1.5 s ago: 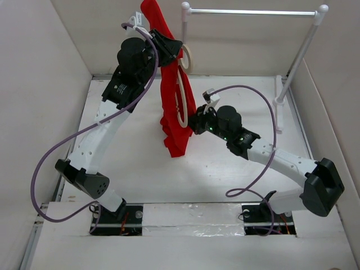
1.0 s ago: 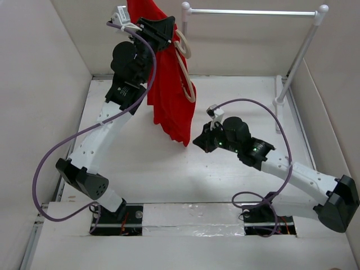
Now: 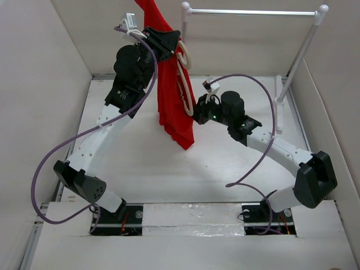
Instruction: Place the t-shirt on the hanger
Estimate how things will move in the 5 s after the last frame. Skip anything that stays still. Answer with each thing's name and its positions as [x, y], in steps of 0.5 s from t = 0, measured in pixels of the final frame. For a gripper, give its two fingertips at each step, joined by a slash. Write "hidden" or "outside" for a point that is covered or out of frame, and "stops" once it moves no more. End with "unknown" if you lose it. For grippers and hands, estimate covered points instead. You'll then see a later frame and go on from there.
red t-shirt: [173, 84] [177, 103] [180, 121] [180, 138] [181, 138] [181, 136] [181, 133] [182, 139] [180, 138] [180, 143] [179, 141]
beige hanger: [176, 64] [178, 81] [179, 98] [178, 119] [179, 120] [178, 118] [178, 112] [178, 116] [174, 111] [168, 112] [172, 115]
robot's left gripper: [174, 32]/[178, 30] [173, 28]/[176, 27] [182, 77]/[184, 75] [181, 106]/[183, 103] [183, 105]/[185, 103] [183, 104]/[185, 102] [184, 98]/[186, 96] [184, 109]/[185, 106] [178, 87]/[179, 85] [175, 99]/[176, 97] [179, 104]/[181, 102]
robot's right gripper: [185, 113]/[185, 113] [195, 132]/[195, 132] [184, 138]/[184, 138] [186, 151]/[196, 145] [191, 142]/[202, 139] [196, 149]/[196, 149] [186, 125]/[186, 125] [181, 136]/[181, 136] [181, 135]/[181, 135] [165, 139]/[165, 139] [174, 128]/[177, 127]

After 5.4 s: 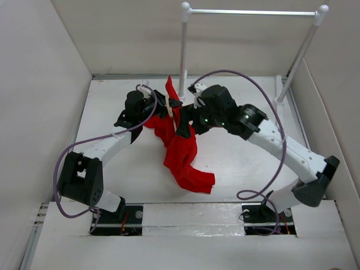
red t-shirt: [178, 141] [178, 141] [178, 141] [178, 141] [178, 143] [178, 146] [180, 143] [184, 137] [190, 138] [193, 136] [195, 134]
beige hanger: [173, 115] [173, 113] [173, 113] [175, 115] [175, 118] [174, 120] [176, 118] [181, 113] [190, 113] [196, 111] [199, 108]
robot's left gripper: [181, 105]/[182, 102] [181, 103]/[182, 100] [182, 105]/[183, 102] [182, 107]/[183, 104] [180, 115]/[181, 112] [179, 114]/[180, 111] [178, 113]/[180, 110] [177, 112]/[182, 100] [162, 100]/[168, 88] [157, 91]/[163, 80] [163, 81]/[169, 70]
robot's right gripper: [176, 133]/[190, 127] [181, 141]/[189, 138] [186, 127]/[186, 127] [185, 119]/[185, 119] [187, 126]/[198, 122] [176, 145]/[189, 138] [182, 146]/[185, 144] [191, 138]/[191, 138] [201, 135]/[201, 135] [207, 134]/[207, 134] [208, 132]/[208, 132]

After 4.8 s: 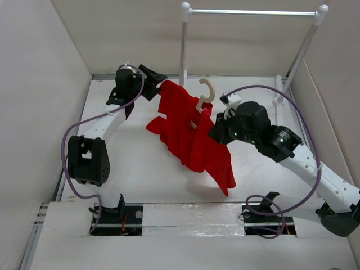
red t-shirt: [195, 134] [195, 133] [203, 128] [208, 122] [207, 119] [208, 119] [209, 122] [209, 124] [209, 125] [212, 123] [219, 123]
beige hanger: [198, 109] [200, 107] [208, 98] [214, 90] [215, 87] [217, 87] [218, 91] [217, 94] [217, 96] [221, 94] [233, 87]
robot's left gripper: [161, 88]/[167, 77] [168, 75]/[168, 74] [157, 66]/[158, 65] [165, 76]/[173, 70] [177, 67]/[186, 67] [178, 67]/[181, 66] [174, 66]/[181, 65] [177, 65]/[181, 64] [177, 64]/[178, 64] [170, 51]/[171, 51] [162, 53]/[164, 52]
robot's right gripper: [208, 133]/[208, 133] [209, 131]/[209, 131] [220, 119]/[220, 119] [229, 112]/[229, 112] [224, 110]/[224, 110] [226, 110]/[226, 110] [228, 114]/[228, 114] [226, 116]/[227, 116] [227, 117]/[227, 117] [235, 106]/[235, 106] [241, 112]/[241, 112]

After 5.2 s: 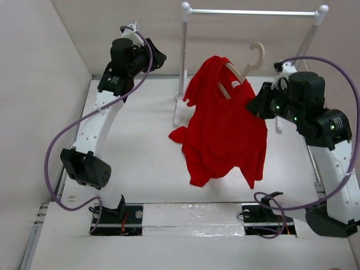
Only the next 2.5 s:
red t-shirt: [223, 124] [256, 96] [269, 89] [272, 87] stops
beige hanger: [240, 83] [293, 39] [298, 38] stops
robot's left gripper: [158, 58]/[166, 56] [153, 80]/[161, 79] [152, 90]/[160, 89] [153, 93]/[161, 93] [155, 94]/[165, 94] [155, 87]/[165, 85]
robot's right gripper: [248, 104]/[248, 104] [285, 66]/[285, 66] [289, 56]/[290, 56] [287, 64]/[287, 64] [284, 57]/[302, 66] [257, 71]/[273, 75]

